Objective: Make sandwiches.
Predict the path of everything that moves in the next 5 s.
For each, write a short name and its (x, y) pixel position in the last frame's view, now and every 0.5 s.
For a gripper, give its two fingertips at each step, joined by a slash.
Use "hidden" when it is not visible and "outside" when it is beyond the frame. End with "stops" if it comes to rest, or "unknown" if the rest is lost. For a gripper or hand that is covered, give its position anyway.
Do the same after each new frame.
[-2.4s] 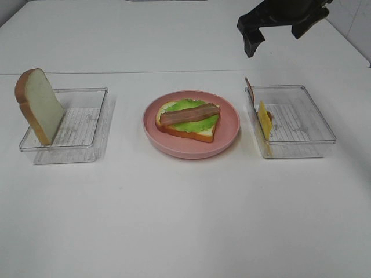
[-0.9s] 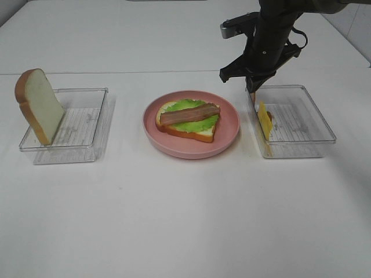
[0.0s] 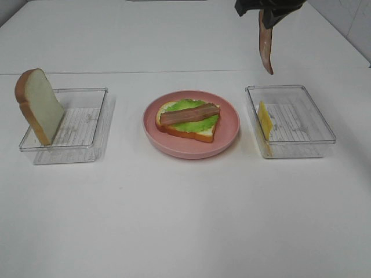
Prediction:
bacon strip: (265, 42) (235, 52) (192, 74) (160, 103) (187, 111) (194, 113) stops
right gripper: (266, 28)/(269, 28) (236, 37)/(239, 36) (192, 59)/(195, 58) (164, 88)/(167, 87) (199, 95)/(202, 94) (199, 102)/(202, 101) (192, 98)/(228, 78) (227, 72)/(269, 48) (242, 62)/(287, 40) (247, 78)/(292, 58) (246, 112)/(289, 93)

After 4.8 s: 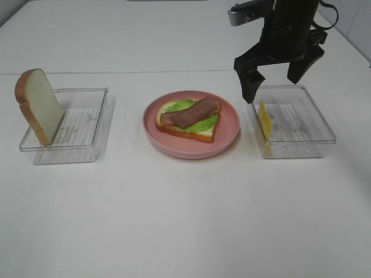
yellow cheese slice: (265, 120) (265, 120) (265, 120) (265, 120) (267, 122) (275, 122) (276, 97) (247, 61) (179, 72) (169, 100) (178, 106)
right gripper: (249, 103)/(293, 83) (241, 125)/(283, 108) (239, 127)/(283, 111) (241, 130)/(285, 116) (248, 126)/(283, 119) (269, 118)/(273, 115) (268, 89)/(272, 86) (239, 52)/(243, 49) (172, 63)/(176, 60) (162, 89)/(165, 87) (174, 96)/(177, 94)

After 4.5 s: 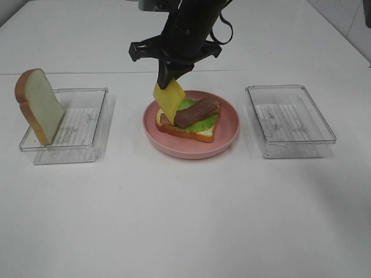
yellow cheese slice: (169, 100) (178, 106) (187, 112) (188, 115) stops
right gripper: (162, 89)/(165, 87) (174, 96)/(177, 94) (185, 103)/(188, 100) (181, 99)/(218, 81) (191, 46)/(231, 35) (242, 12)/(285, 0) (312, 27)/(356, 0) outside outside outside outside

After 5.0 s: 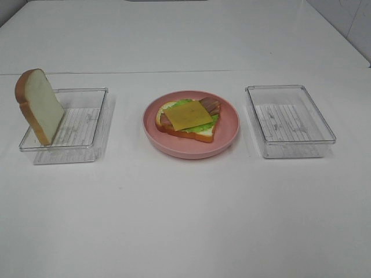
white bread slice: (39, 107) (39, 107) (39, 107) (39, 107) (39, 107) (39, 107) (39, 107) (39, 107) (40, 101) (55, 71) (111, 36)
left gripper: outside outside outside outside outside outside (5, 68)/(17, 64) (16, 89)/(29, 86) (24, 99)/(38, 96) (38, 68)/(52, 65) (93, 32)/(106, 28)

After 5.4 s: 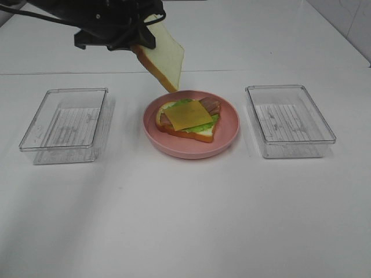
white bread slice: (158, 53) (190, 84) (194, 98) (190, 105) (184, 108) stops
left gripper: (143, 52)/(154, 48) (175, 85)/(186, 79) (182, 99)/(192, 91) (170, 107)/(193, 93) (147, 114)/(185, 99) (114, 89)/(157, 87) (75, 50)/(123, 59) outside outside outside outside

